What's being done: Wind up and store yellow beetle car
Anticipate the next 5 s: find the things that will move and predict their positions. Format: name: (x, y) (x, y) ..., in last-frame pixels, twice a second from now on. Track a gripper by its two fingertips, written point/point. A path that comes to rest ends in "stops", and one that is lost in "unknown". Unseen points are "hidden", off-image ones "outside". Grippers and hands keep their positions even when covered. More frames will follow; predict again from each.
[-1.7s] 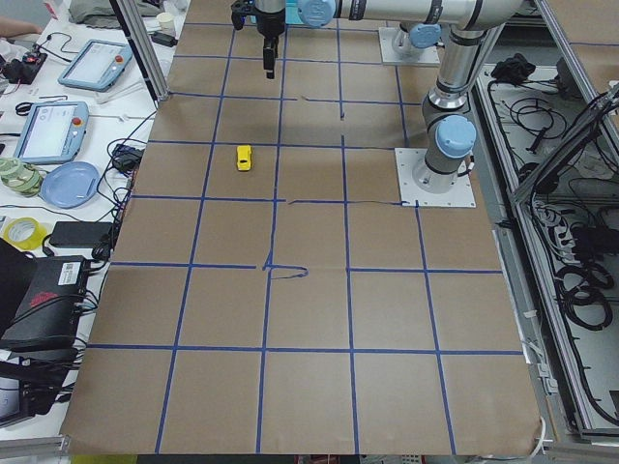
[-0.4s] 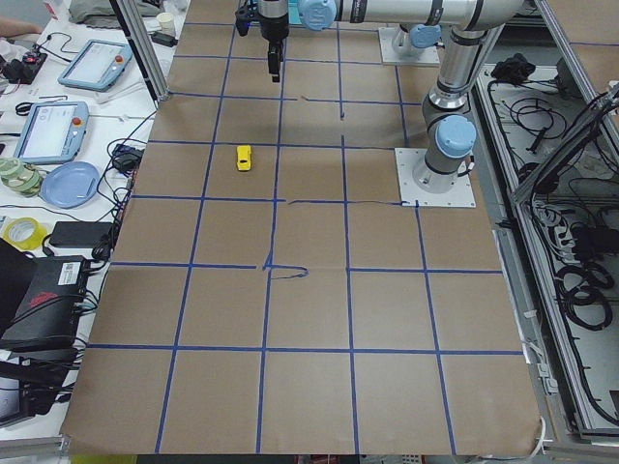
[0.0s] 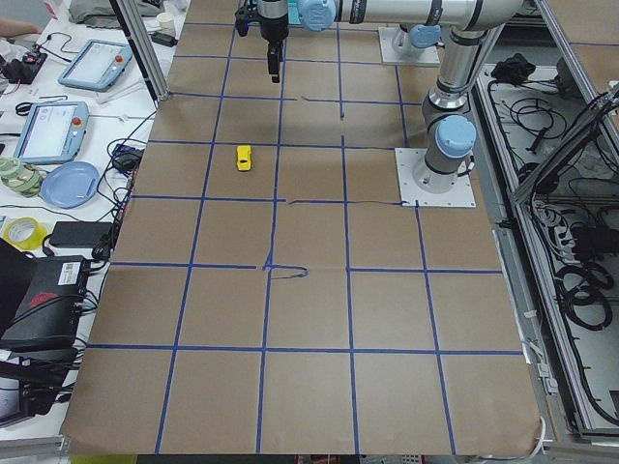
robot's left gripper: (277, 83)/(279, 63) (277, 84)/(279, 64) (276, 85)/(278, 66) (276, 87)/(278, 67) (276, 87)/(278, 68) (276, 88)/(278, 68) (276, 88)/(278, 69) (276, 88)/(279, 69) (276, 88)/(279, 68) (274, 90)/(271, 71) (261, 109)/(247, 92)

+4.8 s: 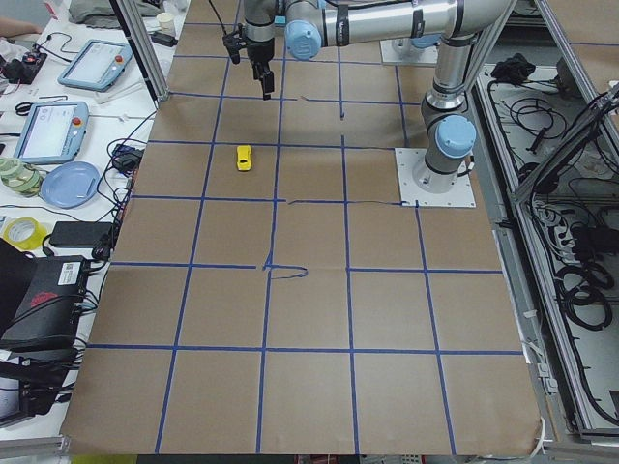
robot's left gripper: (267, 99)/(258, 81) (260, 118)/(241, 103) (262, 133)/(238, 126) (256, 144)/(232, 140) (250, 151)/(225, 150) (255, 156)/(231, 156) (257, 157)/(234, 158) (250, 157)/(239, 158) stops

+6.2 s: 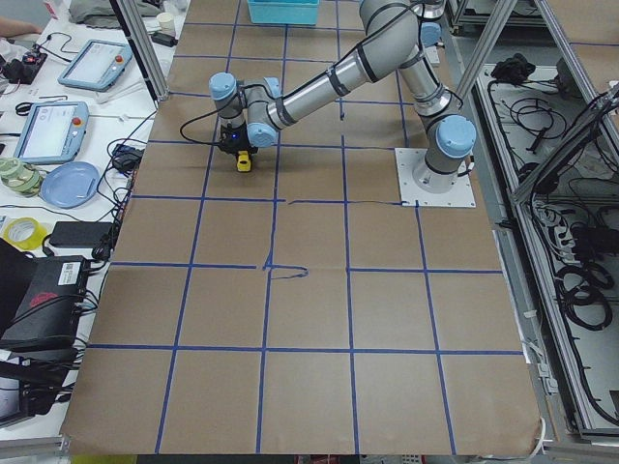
yellow beetle toy car: (244, 159) (244, 163) (243, 166) (243, 170) (243, 174) (244, 174) (245, 171) (248, 142) (251, 113) (252, 96) (254, 78)
robot's left gripper: (251, 160)/(240, 161) (251, 164)/(239, 164) (251, 167)/(239, 167) (250, 171)/(239, 171) (251, 176)/(239, 176) (251, 175)/(238, 176) (254, 169)/(229, 169) (255, 160)/(229, 158) (255, 147)/(232, 137) (262, 113)/(250, 96) (270, 85)/(263, 65)

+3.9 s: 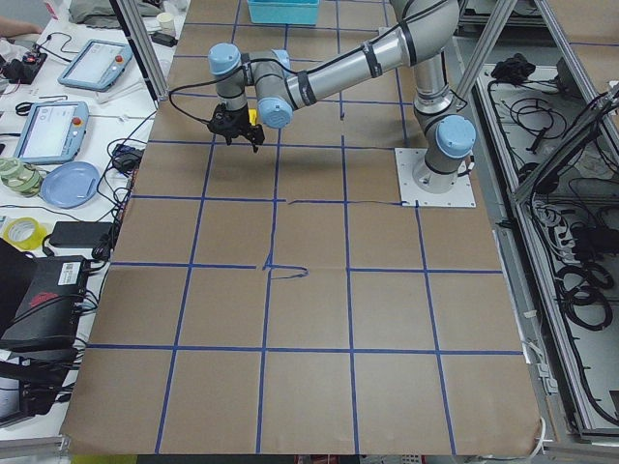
yellow beetle toy car: (251, 117) (252, 99) (253, 82) (254, 72) (254, 72) (254, 72) (254, 72) (254, 72) (254, 72) hidden hidden
robot's left gripper: (255, 151)/(231, 144) (261, 121)/(247, 104) (269, 88)/(262, 68) (273, 81)/(273, 61) (281, 83)/(281, 63) (286, 85)/(287, 66) stops
robot's right gripper: outside outside outside outside (255, 16)/(251, 3) (254, 46)/(239, 36) (257, 61)/(236, 58) (259, 69)/(238, 69) (260, 72)/(245, 72) (252, 61)/(241, 60) (251, 12)/(241, 11)

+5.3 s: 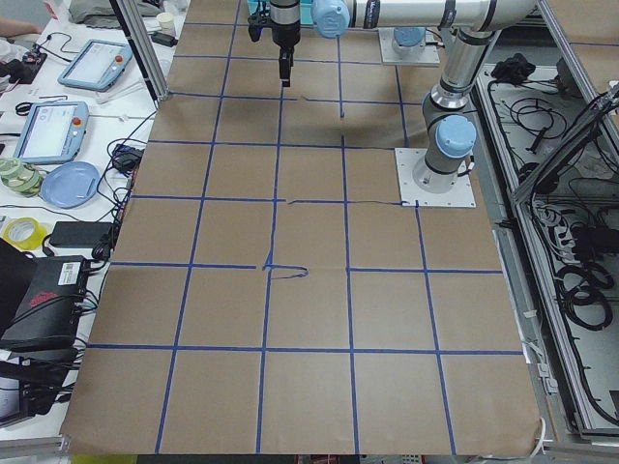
robot's right gripper: outside outside (282, 2)/(274, 2) (282, 3)/(273, 3) outside outside outside outside outside outside outside

